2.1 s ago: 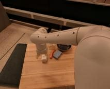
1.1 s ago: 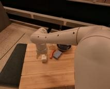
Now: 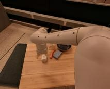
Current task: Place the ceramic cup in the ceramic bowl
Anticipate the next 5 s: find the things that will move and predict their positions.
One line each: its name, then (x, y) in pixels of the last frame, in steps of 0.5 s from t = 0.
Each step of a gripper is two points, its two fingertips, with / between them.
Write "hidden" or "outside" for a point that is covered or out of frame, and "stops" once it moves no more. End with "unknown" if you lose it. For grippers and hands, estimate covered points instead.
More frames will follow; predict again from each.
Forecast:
robot's right gripper: (38, 58)/(49, 57) (40, 45)/(51, 45) (43, 40)/(54, 40) (53, 34)/(63, 34) (55, 28)/(64, 30) (47, 31)/(56, 33) (48, 31)/(57, 33) (50, 34)/(58, 35) (51, 37)/(59, 38) (50, 39)/(58, 40) (50, 41)/(57, 42)

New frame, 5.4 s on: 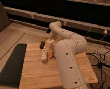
white ceramic cup: (50, 43) (51, 37) (52, 32) (57, 32) (61, 36) (63, 40) (64, 42) (65, 43) stops
robot's right gripper: (50, 43)/(55, 43) (52, 40)/(53, 40) (54, 31)/(54, 31) (63, 34)/(63, 34) (65, 39)/(66, 39) (67, 42)/(67, 42) (67, 43)/(68, 43) (67, 43)/(68, 44) (63, 42)/(70, 46) (63, 40)/(70, 45) (62, 34)/(69, 38)

